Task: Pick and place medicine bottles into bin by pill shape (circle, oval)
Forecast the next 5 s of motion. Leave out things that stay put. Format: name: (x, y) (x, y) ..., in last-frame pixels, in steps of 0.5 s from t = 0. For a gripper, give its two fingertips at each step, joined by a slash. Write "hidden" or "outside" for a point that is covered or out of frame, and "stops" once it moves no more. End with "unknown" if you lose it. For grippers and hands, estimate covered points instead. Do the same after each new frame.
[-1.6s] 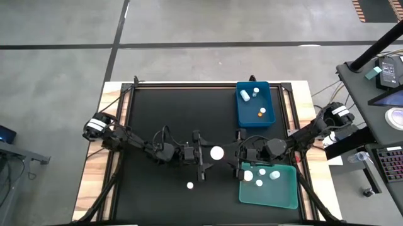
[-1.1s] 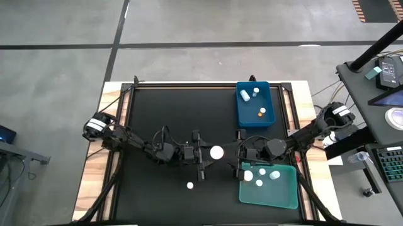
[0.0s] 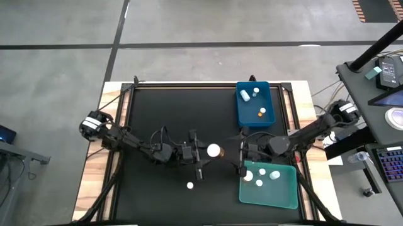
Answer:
amber bottle with white cap: (216, 151) (215, 151) (213, 151) (213, 151) (214, 152) (217, 151) (239, 157) (269, 183) (275, 183) stops
left gripper: (215, 146)/(215, 158) (214, 146)/(215, 157) (213, 146)/(215, 156) (213, 146)/(215, 157) (212, 146)/(214, 159) (208, 143)/(211, 163) (203, 152)/(205, 175) (200, 154)/(203, 177) stops
right gripper: (222, 142)/(220, 161) (222, 142)/(221, 162) (222, 142)/(222, 163) (214, 143)/(215, 161) (213, 146)/(214, 157) (215, 146)/(217, 156) (236, 153)/(241, 162) (266, 177)/(268, 188) (274, 177)/(273, 188) stops

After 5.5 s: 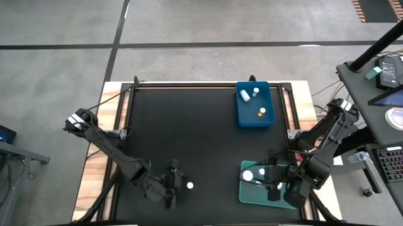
small pink vial with white cap: (190, 185) (190, 185) (190, 185) (192, 185) (203, 173) (220, 153) (227, 144) (229, 144) (229, 144) (229, 145) (233, 137)
left gripper: (188, 172)/(186, 194) (191, 176)/(187, 194) (193, 181)/(191, 188) (195, 181)/(193, 188) (205, 169)/(204, 176) (220, 149)/(220, 156) (226, 141)/(226, 147) (227, 141)/(227, 148) (227, 141)/(227, 148) (226, 139)/(227, 151) (219, 140)/(220, 155)
right gripper: (263, 166)/(261, 188) (256, 165)/(254, 186) (255, 164)/(254, 186) (251, 168)/(251, 189) (239, 150)/(243, 172) (247, 136)/(250, 158) (243, 134)/(246, 156) (234, 136)/(236, 155) (231, 139)/(232, 152) (230, 141)/(231, 149) (234, 134)/(234, 141)

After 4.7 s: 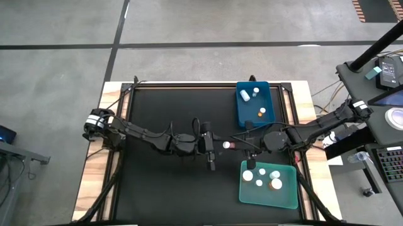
small pink vial with white cap: (229, 145) (235, 131) (241, 118) (246, 107) hidden (254, 105) stops
left gripper: (226, 138)/(227, 152) (215, 141)/(215, 157) (204, 143)/(204, 163) (193, 144)/(192, 163) (186, 144)/(185, 159) (185, 146)/(184, 158) (179, 142)/(178, 154) (173, 139)/(172, 150) (167, 135)/(166, 146) (161, 132)/(161, 142) (158, 130)/(159, 140)
right gripper: (230, 142)/(231, 149) (237, 129)/(236, 135) (243, 116)/(240, 121) (249, 105)/(245, 108) (256, 100)/(250, 103) (257, 103)/(248, 107) (251, 110)/(245, 118) (246, 118)/(243, 128) (244, 123)/(243, 135) (256, 122)/(256, 133) (259, 123)/(258, 134)

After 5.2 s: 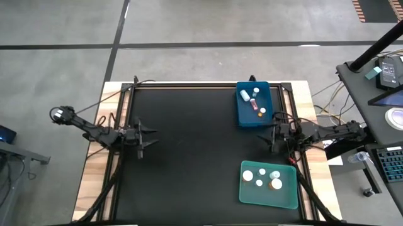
right gripper: (258, 125)/(257, 135) (259, 117)/(256, 127) stops

